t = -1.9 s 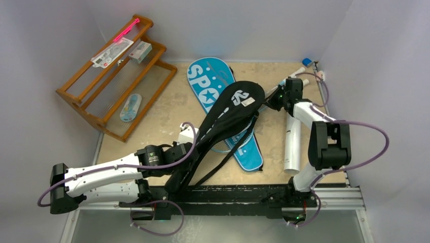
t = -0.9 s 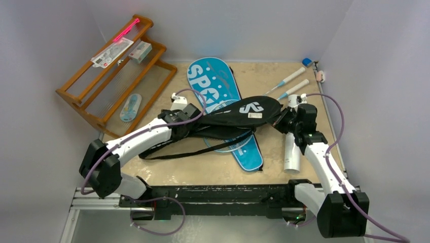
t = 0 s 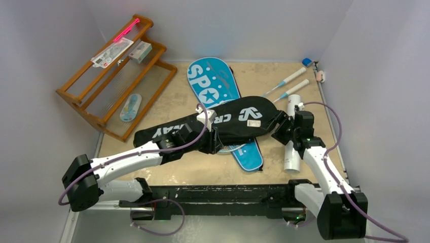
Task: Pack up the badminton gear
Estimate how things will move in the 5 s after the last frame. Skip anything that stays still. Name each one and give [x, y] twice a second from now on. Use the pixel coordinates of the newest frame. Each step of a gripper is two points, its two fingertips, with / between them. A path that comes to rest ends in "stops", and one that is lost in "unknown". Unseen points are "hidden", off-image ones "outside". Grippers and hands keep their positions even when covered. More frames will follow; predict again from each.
black Crossway racket bag: [218, 124] [218, 124] [218, 124] [217, 127] [224, 127] [230, 126] [229, 131] [224, 136] stops
robot's left gripper: [217, 144]/[223, 146] [223, 144]/[229, 145] [233, 147]/[239, 149] [247, 146]/[253, 148] [234, 146]/[237, 146] [229, 138]/[231, 139] [231, 141]/[235, 143] [253, 154]/[258, 156] [260, 146]/[264, 147] [259, 146]/[261, 147] [258, 146]/[259, 146]
robot's right gripper: [261, 126]/[271, 134] [262, 129]/[263, 130] [264, 125]/[264, 125] [265, 129]/[265, 129] [269, 132]/[269, 132] [276, 130]/[276, 130] [275, 133]/[275, 133] stops

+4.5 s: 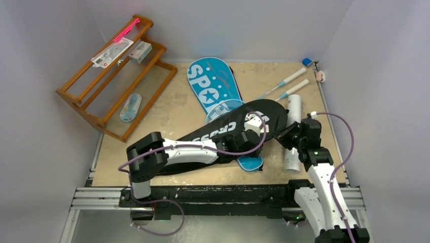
black Crossway racket bag: [225, 136] [225, 136] [223, 138] [222, 138] [222, 138] [223, 136] [224, 134] [227, 129] stops
robot's left gripper: [259, 146]/[261, 147] [258, 146]/[259, 146] [241, 153]/[242, 154] [248, 155]/[249, 156] [248, 150]/[249, 151] [252, 148]/[255, 149] [255, 147]/[257, 148] [256, 143]/[259, 144] [258, 139]/[259, 139] [252, 139]/[252, 139] [252, 138]/[254, 138]

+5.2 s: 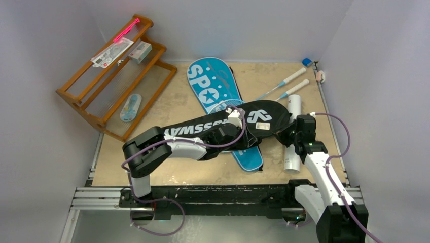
robot's left gripper: [254, 138]/[256, 138] [257, 137]/[259, 138] [257, 135]/[258, 135] [243, 135]/[244, 135] [243, 139]/[244, 139] [254, 141]/[257, 142] [255, 138]/[259, 139] [256, 138]/[260, 138] [257, 137]/[261, 137] [258, 134]/[261, 134] [259, 134]/[259, 134]

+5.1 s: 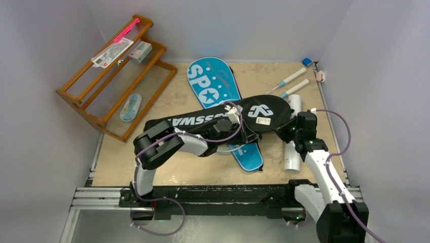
black Crossway racket bag: [229, 119] [231, 119] [232, 120] [236, 119] [242, 116] [248, 113] [251, 110] [249, 109] [245, 109] [241, 109] [239, 108]
robot's left gripper: [257, 135]/[258, 135] [253, 133]/[254, 133] [242, 132]/[242, 132] [208, 137]/[209, 137] [187, 146]/[188, 146] [183, 150]/[183, 150] [176, 157]/[177, 157] [184, 151]/[191, 150] [184, 149]/[191, 148] [188, 148]/[195, 147] [187, 145]/[195, 143]
robot's right gripper: [273, 128]/[273, 128] [275, 127]/[275, 127] [277, 129]/[277, 129] [281, 125]/[281, 125] [288, 109]/[288, 109] [295, 101]/[295, 101] [303, 97]/[303, 97] [298, 89]/[299, 92] [271, 93]/[279, 103] [247, 115]/[254, 121] [243, 118]/[248, 122]

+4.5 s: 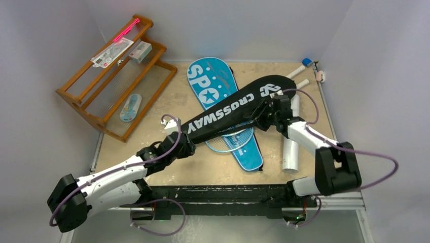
robot's left gripper: [188, 147]/[195, 146] [187, 146]/[195, 144] [186, 145]/[194, 142] [185, 143]/[193, 140] [185, 141]/[193, 139] [185, 142]/[194, 140] [186, 142]/[194, 141] [191, 143]/[199, 142] [194, 146]/[199, 145] [191, 143]/[191, 143] [181, 148]/[182, 148]
robot's right gripper: [245, 116]/[252, 123] [244, 117]/[247, 121] [246, 113]/[250, 116] [247, 116]/[252, 119] [245, 106]/[251, 110] [248, 107]/[257, 115] [252, 110]/[253, 111] [255, 99]/[255, 99] [255, 103]/[255, 103] [253, 103]/[253, 103] [258, 100]/[258, 100]

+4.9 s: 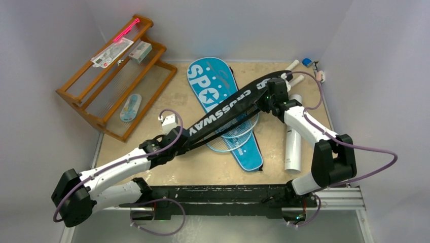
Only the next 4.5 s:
black Crossway racket bag: [238, 109] [243, 104] [247, 102] [247, 102] [246, 102] [245, 103] [244, 103] [242, 103] [242, 104] [239, 107]
robot's left gripper: [183, 145]/[184, 145] [190, 150]/[191, 150] [204, 142]/[214, 140] [203, 138]/[211, 134] [204, 135]/[209, 131] [202, 135]/[206, 133] [199, 130]/[200, 130] [193, 132]/[193, 132] [186, 137]/[187, 137] [176, 143]/[176, 143]
robot's right gripper: [255, 102]/[255, 102] [267, 94]/[267, 94] [265, 92]/[265, 92] [264, 92]/[264, 92] [263, 93]/[263, 93] [262, 93]/[262, 93] [261, 94]/[261, 94] [260, 95]/[260, 95] [259, 99]/[259, 99] [262, 96]/[262, 96]

